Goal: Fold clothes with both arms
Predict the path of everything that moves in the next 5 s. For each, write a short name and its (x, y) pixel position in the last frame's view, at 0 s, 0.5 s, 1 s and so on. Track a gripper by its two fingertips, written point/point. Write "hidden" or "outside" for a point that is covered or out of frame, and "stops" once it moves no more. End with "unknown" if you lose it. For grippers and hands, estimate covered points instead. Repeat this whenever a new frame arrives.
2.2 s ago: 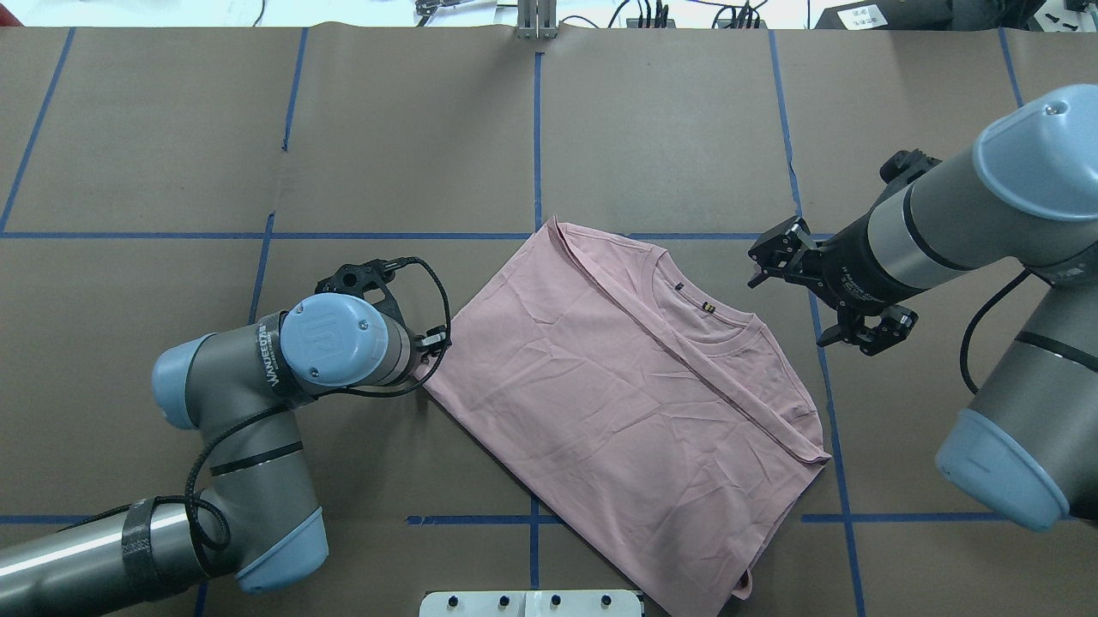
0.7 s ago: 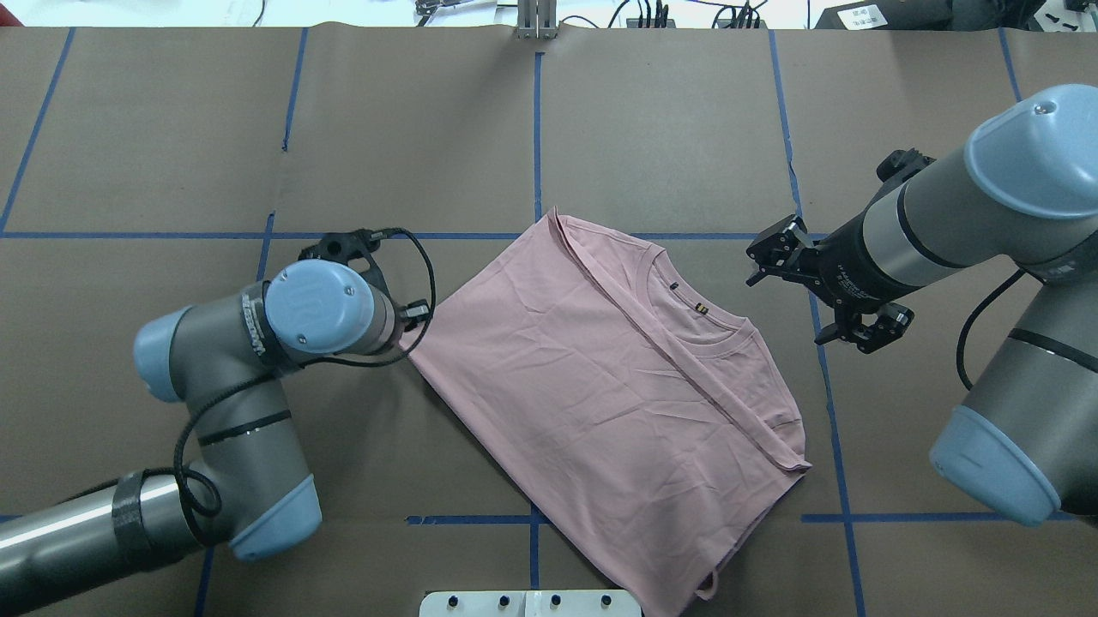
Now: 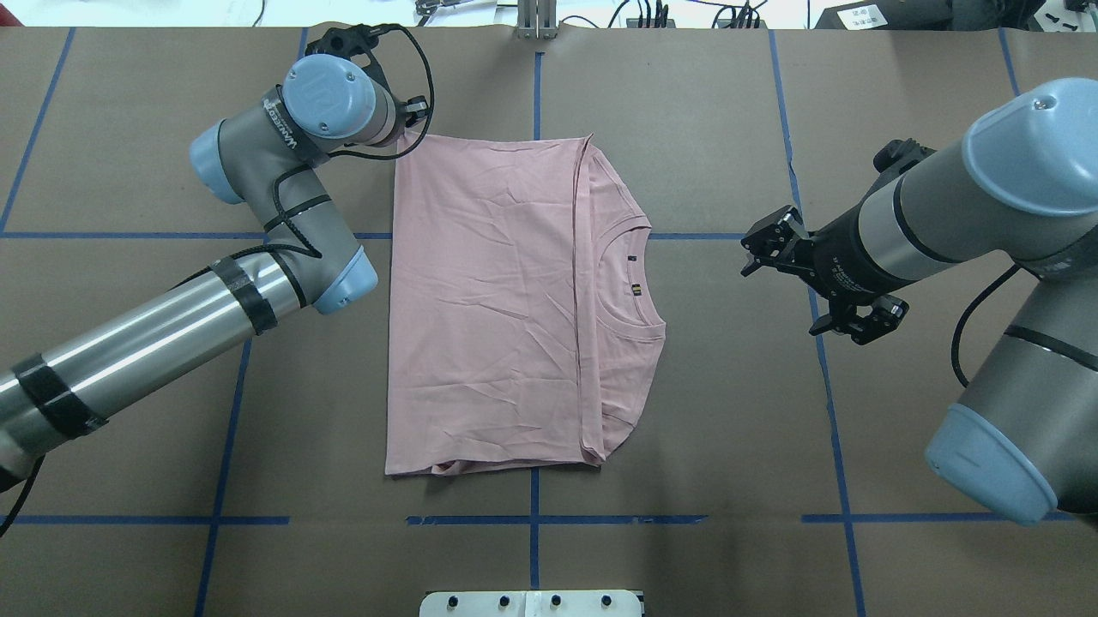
robot's left gripper: (400, 131)/(400, 131) (386, 122)/(408, 113) (366, 151)/(390, 141) stops
robot's right gripper: (748, 273)/(810, 326) (708, 269)/(769, 319) (599, 334)/(662, 370) (560, 401)/(627, 416) (558, 430)/(626, 429) (563, 441)/(629, 435) (569, 447)/(634, 440) (602, 443)/(667, 437) (652, 431)/(719, 421) (603, 406)/(670, 420) (586, 394)/(630, 429)

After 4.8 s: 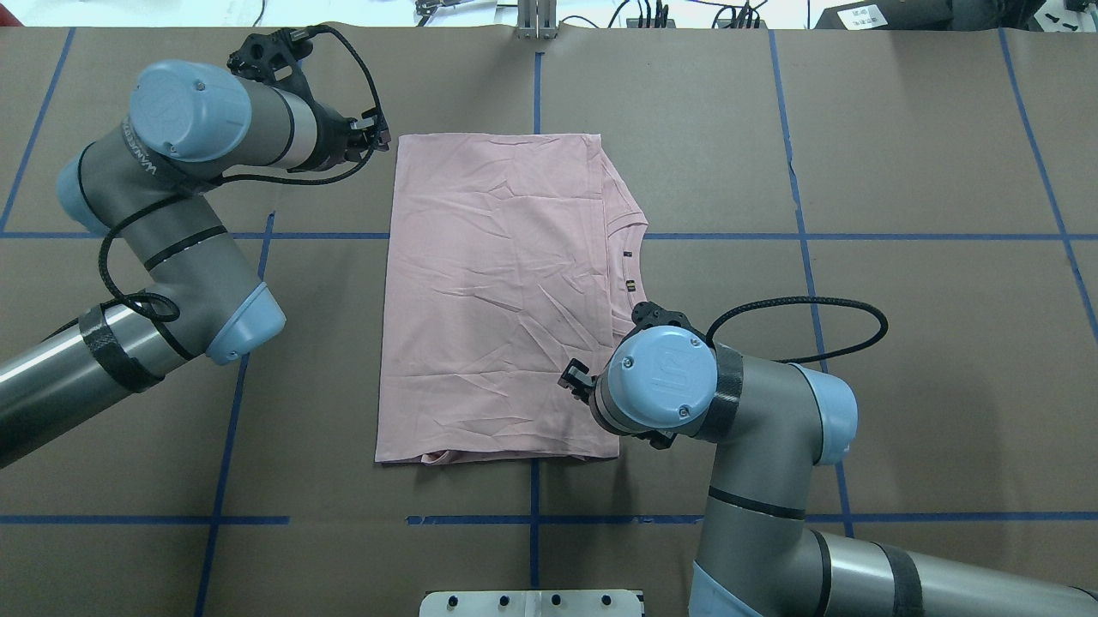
robot's left gripper: (361, 153)/(385, 143) (360, 154)/(385, 143) (360, 154)/(385, 143) (361, 153)/(386, 143) (361, 153)/(385, 143) (364, 156)/(388, 145) (398, 261)/(424, 245) (374, 383)/(416, 361) (373, 421)/(414, 398) (379, 457)/(417, 435) (383, 466)/(414, 448)
robot's right gripper: (582, 394)/(636, 427) (594, 399)/(629, 432) (595, 401)/(629, 433) (596, 401)/(629, 432) (603, 408)/(622, 426) (608, 416)/(610, 418) stops

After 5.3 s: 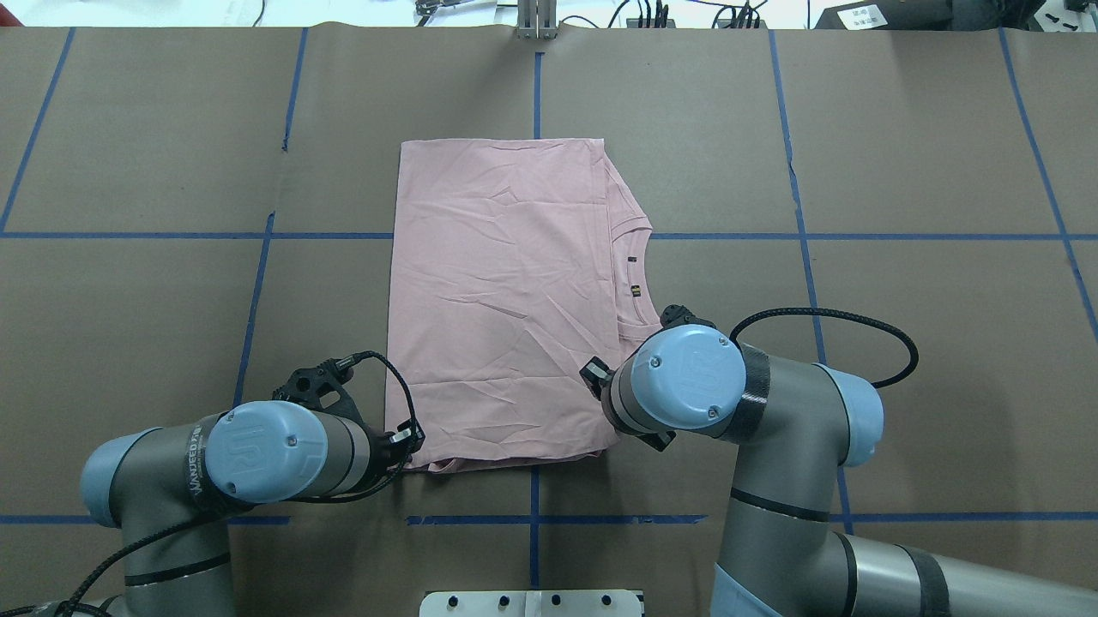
pink t-shirt: (511, 303) (518, 318) (527, 329) (527, 306) (526, 283) (518, 262) stops
robot's left gripper: (392, 463)/(406, 454) (401, 459)/(402, 458) (393, 427)/(395, 426) (399, 268)/(400, 267) (399, 212)/(400, 211) (378, 148)/(401, 139) (389, 151)/(413, 141) (382, 177)/(383, 177) (232, 149)/(232, 149) outside outside
robot's right gripper: (612, 409)/(614, 411) (614, 409)/(616, 411) (654, 412)/(657, 415) (624, 276)/(626, 279) (599, 216)/(601, 218) (602, 144)/(619, 164) (609, 115)/(649, 161) (654, 148)/(698, 194) (818, 153)/(875, 182) (1042, 171)/outside outside

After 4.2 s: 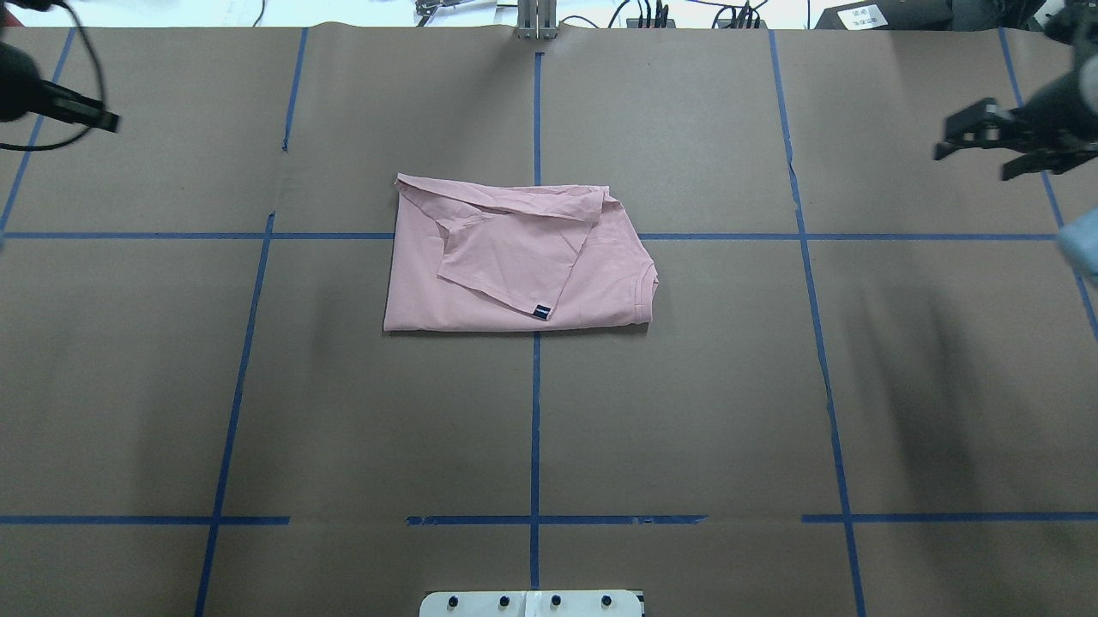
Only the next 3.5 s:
robot's left gripper: (116, 124)/(116, 124) outside outside outside outside outside stops
robot's right gripper: (935, 156)/(997, 174) outside outside outside outside outside outside outside

